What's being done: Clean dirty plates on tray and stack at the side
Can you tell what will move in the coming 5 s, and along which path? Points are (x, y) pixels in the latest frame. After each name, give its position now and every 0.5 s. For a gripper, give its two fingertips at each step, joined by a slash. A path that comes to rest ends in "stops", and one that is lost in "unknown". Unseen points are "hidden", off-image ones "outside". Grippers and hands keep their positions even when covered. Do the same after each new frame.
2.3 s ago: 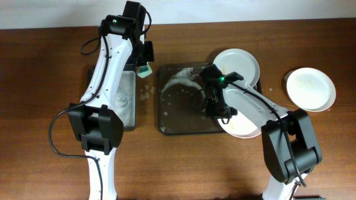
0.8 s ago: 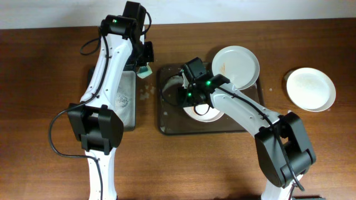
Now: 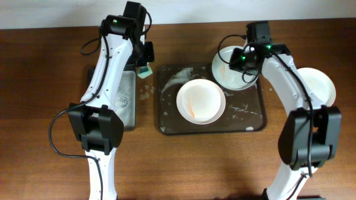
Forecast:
pale pink plate: (201, 101) (200, 102) (195, 106) (194, 107) (194, 107) (185, 106) (181, 104) (181, 103) (181, 100) (181, 93) (183, 91)
pale blue-green plate: (236, 68) (236, 71) (236, 85) (236, 88) stops
green and yellow sponge: (145, 71) (146, 72) (146, 72) (146, 72) (146, 72) (145, 72) (145, 72) (150, 73) (153, 74) (154, 74) (163, 76)
robot's left gripper: (145, 64)/(145, 64) (145, 64)/(145, 64) (145, 64)/(145, 64) (145, 64)/(145, 64) (145, 64)/(145, 64) (145, 65)/(145, 65) (145, 65)/(145, 65) (150, 66)/(150, 66) (153, 67)/(153, 67) (154, 67)/(154, 67) (163, 69)/(163, 69)
robot's right gripper: (233, 65)/(241, 67) (236, 85)/(243, 88) (241, 104)/(245, 106) (234, 97)/(244, 99) (213, 110)/(220, 111) (204, 113)/(206, 113) (199, 102)/(205, 104) (200, 100)/(205, 101) (203, 99)/(205, 99) stops

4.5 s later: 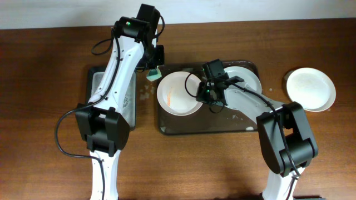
green and yellow sponge: (154, 74) (163, 76) (168, 82) (168, 91) (169, 100) (168, 106) (171, 100) (174, 90) (174, 91) (170, 95) (179, 98)
robot's left gripper: (154, 67)/(154, 67) (163, 69)/(163, 69) (171, 78)/(171, 78) (169, 85)/(169, 85) (171, 98)/(171, 98) (169, 104)/(169, 104) (174, 97)/(174, 97) (174, 84)/(174, 84) (176, 86)/(176, 86) (173, 92)/(173, 92) (186, 98)/(186, 98)

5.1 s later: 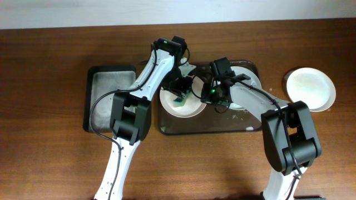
pale pink plate: (184, 96) (180, 92) (184, 89) (184, 93) (183, 94) (182, 95) (180, 94) (177, 96) (174, 97) (175, 100) (180, 99)
green and yellow sponge: (181, 99) (164, 96) (170, 91) (178, 95) (170, 94) (170, 96) (173, 90) (167, 91) (160, 92) (166, 101) (163, 100)
robot's left gripper: (184, 98)/(184, 98) (163, 89)/(163, 89) (176, 87)/(176, 87) (186, 97)/(186, 97) (166, 87)/(166, 87) (179, 93)/(179, 93) (175, 84)/(175, 84) (180, 90)/(180, 90) (158, 89)/(158, 89) (170, 98)/(170, 98) (164, 100)/(164, 100)
robot's right gripper: (206, 99)/(206, 99) (202, 99)/(202, 99) (206, 99)/(206, 99) (206, 99)/(206, 99) (204, 99)/(204, 99) (205, 100)/(205, 100) (201, 100)/(201, 100) (199, 103)/(199, 103) (197, 102)/(197, 102) (197, 103)/(198, 103) (203, 99)/(204, 99)

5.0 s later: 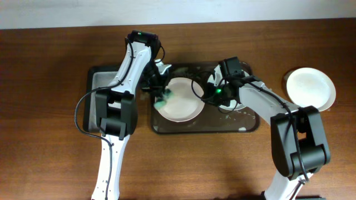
pale pink plate: (180, 99) (184, 96) (185, 95) (189, 91) (195, 83) (236, 65) (249, 61) (251, 66) (279, 73) (323, 82) (316, 86)
green and yellow sponge: (163, 100) (165, 95) (173, 95) (171, 89) (160, 76) (161, 75) (162, 75) stops
robot's left gripper: (164, 100)/(164, 100) (162, 90)/(162, 90) (184, 97)/(184, 97) (162, 95)/(162, 95) (161, 75)/(161, 75) (161, 73)/(161, 73) (166, 74)/(166, 74) stops
robot's right gripper: (203, 99)/(204, 99) (206, 99)/(206, 99) (208, 99)/(208, 99) (207, 99)/(207, 99) (226, 82)/(226, 82) (268, 70)/(268, 71) (271, 68)/(271, 68) (268, 73)/(269, 73) (315, 78)/(315, 78) (343, 100)/(343, 100) (333, 101)/(337, 108)

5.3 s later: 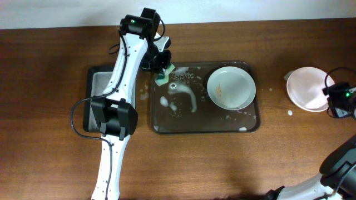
pale blue-green plate: (231, 88) (231, 88) (231, 88) (230, 89) (222, 92) (212, 96) (211, 95) (209, 93) (208, 91) stops
green and yellow sponge: (164, 75) (164, 76) (164, 76) (164, 76) (162, 75) (160, 74) (164, 74) (174, 74) (183, 75) (189, 82) (197, 87)
robot's left gripper: (166, 73)/(166, 73) (166, 74)/(166, 74) (165, 74)/(165, 74) (165, 74)/(165, 74) (162, 73)/(162, 73) (161, 72)/(161, 72) (161, 72)/(161, 72) (161, 72)/(161, 72) (174, 75)/(174, 75) (195, 80)/(195, 80) (205, 89)/(205, 89)
robot's right gripper: (323, 88)/(329, 101) (255, 74)/(263, 78) (230, 86)/(237, 88) (207, 93)/(214, 94) (189, 100)/(196, 100) (206, 85)/(215, 86) (230, 96)/(240, 97) (229, 95)/(233, 95) (229, 93)/(229, 93) stops

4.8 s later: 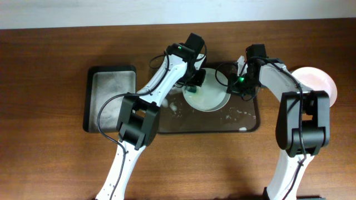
green and yellow sponge: (192, 88) (204, 86) (198, 86) (192, 86) (191, 88) (206, 93) (197, 86) (210, 90) (213, 93) (210, 95) (206, 97)
robot's left gripper: (198, 87)/(198, 87) (203, 83)/(203, 83) (193, 88)/(193, 88) (193, 80)/(193, 80) (191, 85)/(191, 85) (210, 90)/(210, 90) (187, 80)/(187, 80) (202, 86)/(202, 86) (206, 78)/(206, 78) (185, 87)/(185, 87) (211, 90)/(211, 90)

